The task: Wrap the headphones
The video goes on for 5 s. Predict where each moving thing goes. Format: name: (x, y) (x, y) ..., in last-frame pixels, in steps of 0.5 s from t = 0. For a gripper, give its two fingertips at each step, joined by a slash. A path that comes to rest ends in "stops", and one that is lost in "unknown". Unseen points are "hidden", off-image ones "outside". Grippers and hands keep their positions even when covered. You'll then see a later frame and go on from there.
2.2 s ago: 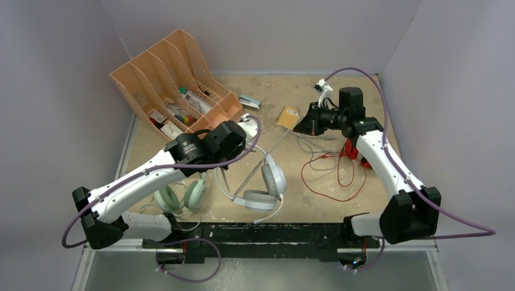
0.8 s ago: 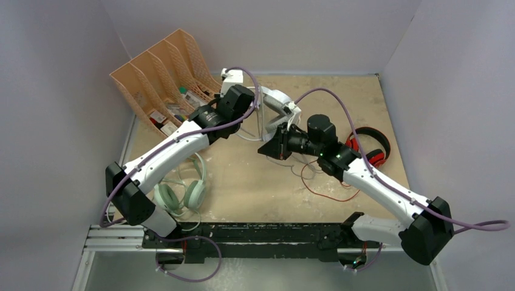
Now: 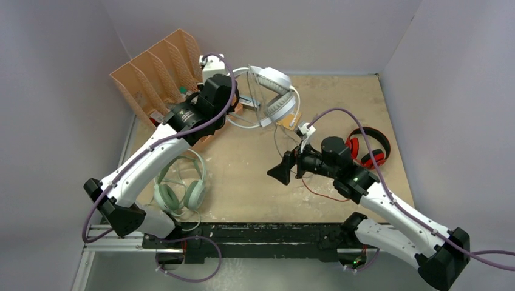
white headphones with grey cable: (264, 96) (260, 88) (256, 81) (256, 72) (265, 68) (273, 81) (259, 159) (261, 163) (264, 167) (265, 171) (267, 160)
robot's left gripper: (220, 97)/(222, 97) (216, 90)/(218, 90) (213, 84)/(215, 83) (210, 76)/(212, 76) (223, 69)/(225, 68) (243, 67)/(245, 67) (226, 139)/(228, 141) (228, 152)/(230, 154) (231, 146)/(232, 147) (236, 149)/(237, 150) (233, 142)/(235, 143)
robot's right gripper: (268, 171)/(281, 158) (273, 170)/(287, 158) (270, 158)/(283, 148) (257, 145)/(262, 140) (266, 167)/(266, 167) (270, 166)/(270, 166) (289, 142)/(289, 142) (293, 132)/(293, 132) (286, 132)/(286, 132) (284, 129)/(284, 129) (279, 138)/(279, 138)

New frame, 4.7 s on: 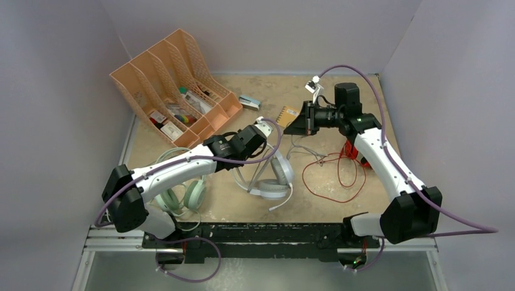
white headphones with grey cable: (266, 173) (267, 153) (263, 127) (255, 95) (249, 90) (250, 85) (249, 84) (248, 84) (246, 83) (244, 79) (244, 79)
robot's left gripper: (236, 150)/(237, 151) (232, 135)/(233, 136) (228, 114)/(230, 115) (211, 98)/(213, 98) (207, 94)/(209, 94) (210, 91)/(212, 90) (210, 90)/(212, 89) (208, 90)/(210, 89) (206, 89)/(208, 88) (204, 86)/(206, 85) (203, 85)/(205, 84)
robot's right gripper: (285, 130)/(285, 130) (271, 147)/(271, 146) (260, 155)/(261, 154) (265, 163)/(273, 153) (267, 162)/(280, 151) (259, 148)/(269, 132) (242, 147)/(249, 132) (252, 148)/(262, 132) (249, 159)/(257, 142) (241, 160)/(246, 142) (232, 156)/(236, 138)

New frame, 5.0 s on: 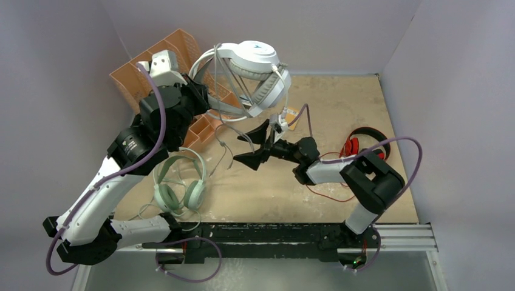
white headphones with grey cable: (244, 79) (239, 77) (234, 74) (237, 91) (247, 125) (257, 160) (270, 169) (279, 173) (277, 172) (265, 152) (257, 112)
robot's left gripper: (203, 85)/(205, 85) (207, 83)/(209, 83) (196, 81)/(198, 81) (181, 79)/(183, 79) (183, 89)/(185, 89) (227, 153)/(228, 154) (241, 162)/(242, 163) (250, 162)/(252, 163) (251, 167)/(253, 168) (231, 148)/(232, 149) (220, 113)/(221, 112)
robot's right gripper: (233, 156)/(237, 137) (220, 149)/(222, 141) (264, 165)/(264, 164) (295, 164)/(297, 164) (305, 140)/(306, 140) (329, 114)/(330, 115) (325, 97)/(326, 98) (318, 85)/(320, 85) (306, 85)/(308, 85) (294, 90)/(296, 90) (271, 130)/(272, 129)

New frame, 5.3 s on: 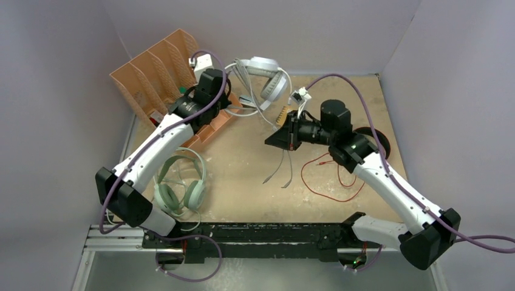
white headphones with grey cable: (258, 85) (257, 84) (257, 96) (250, 100) (248, 104) (246, 107) (246, 108) (246, 108) (247, 108) (248, 109) (254, 122)
robot's left gripper: (220, 97)/(222, 97) (224, 94)/(225, 94) (227, 109)/(229, 108) (221, 113)/(223, 113) (216, 116)/(218, 116) (215, 118)/(217, 118) (214, 118)/(216, 118) (215, 118)/(217, 118) (216, 118)/(218, 118) (218, 119)/(219, 118) (227, 126)/(229, 126)
robot's right gripper: (266, 139)/(267, 139) (268, 141)/(269, 141) (263, 138)/(265, 136) (257, 147)/(265, 140) (273, 168)/(288, 163) (269, 154)/(282, 161) (265, 144)/(275, 162) (256, 151)/(261, 167) (246, 155)/(250, 168) (243, 158)/(245, 167) (252, 156)/(252, 156)

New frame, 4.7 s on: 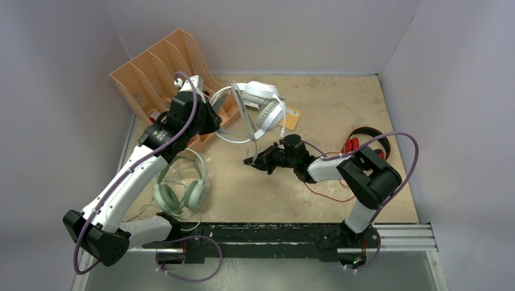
white headphones with grey cable: (249, 111) (258, 132) (267, 153) (269, 167) (267, 175) (267, 175) (270, 173) (270, 173) (263, 175) stops
robot's left gripper: (219, 120)/(221, 119) (231, 141)/(232, 142) (240, 147)/(242, 148) (242, 169)/(243, 169) (239, 175)/(241, 175) (237, 176)/(239, 177) (239, 174)/(241, 174) (239, 174)/(241, 174) (233, 171)/(234, 171) (236, 170)/(238, 171) (233, 169)/(242, 171)
robot's right gripper: (244, 161)/(245, 162) (261, 141)/(261, 142) (267, 128)/(267, 128) (267, 143)/(267, 143) (267, 145)/(268, 145) (267, 141)/(268, 142) (267, 140)/(267, 140) (267, 145)/(268, 145) (268, 154)/(269, 154) (266, 152)/(274, 156) (286, 138)/(305, 140)

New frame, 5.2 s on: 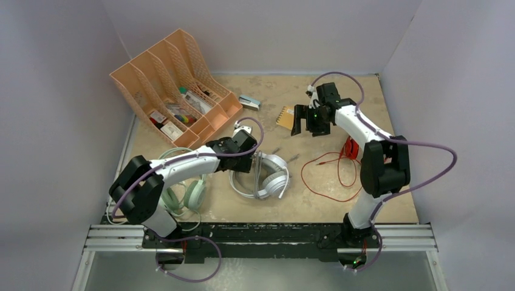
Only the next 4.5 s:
robot's left gripper: (230, 164)/(245, 167) (227, 151)/(245, 155) (225, 168)/(242, 170) (230, 173)/(237, 174) (236, 171)/(237, 171) stops
robot's right gripper: (292, 135)/(312, 135) (291, 134)/(307, 134) (292, 151)/(300, 154) (292, 153)/(294, 154) (294, 155)/(300, 156) (292, 161)/(298, 163) (300, 158)/(311, 161) (303, 159)/(307, 163) (306, 157)/(313, 163) (305, 164)/(310, 170)

